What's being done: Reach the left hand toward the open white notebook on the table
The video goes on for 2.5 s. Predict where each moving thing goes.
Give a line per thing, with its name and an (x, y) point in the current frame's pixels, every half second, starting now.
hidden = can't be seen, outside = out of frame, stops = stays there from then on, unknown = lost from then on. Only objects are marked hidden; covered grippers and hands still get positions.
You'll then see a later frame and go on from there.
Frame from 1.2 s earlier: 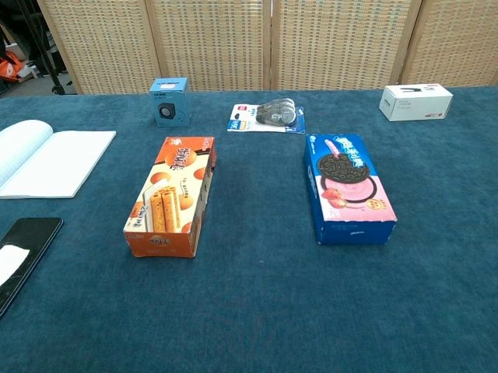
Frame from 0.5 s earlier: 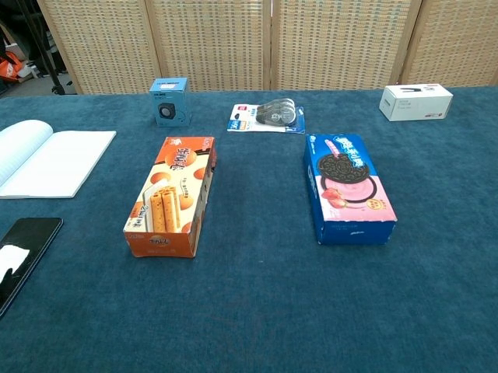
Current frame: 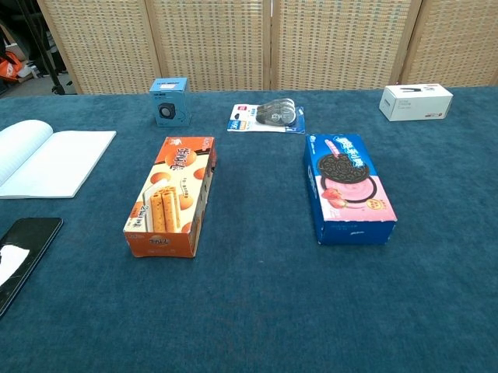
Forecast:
white notebook: (43, 159) (43, 159) (43, 159) (43, 159) (44, 150) (59, 149)

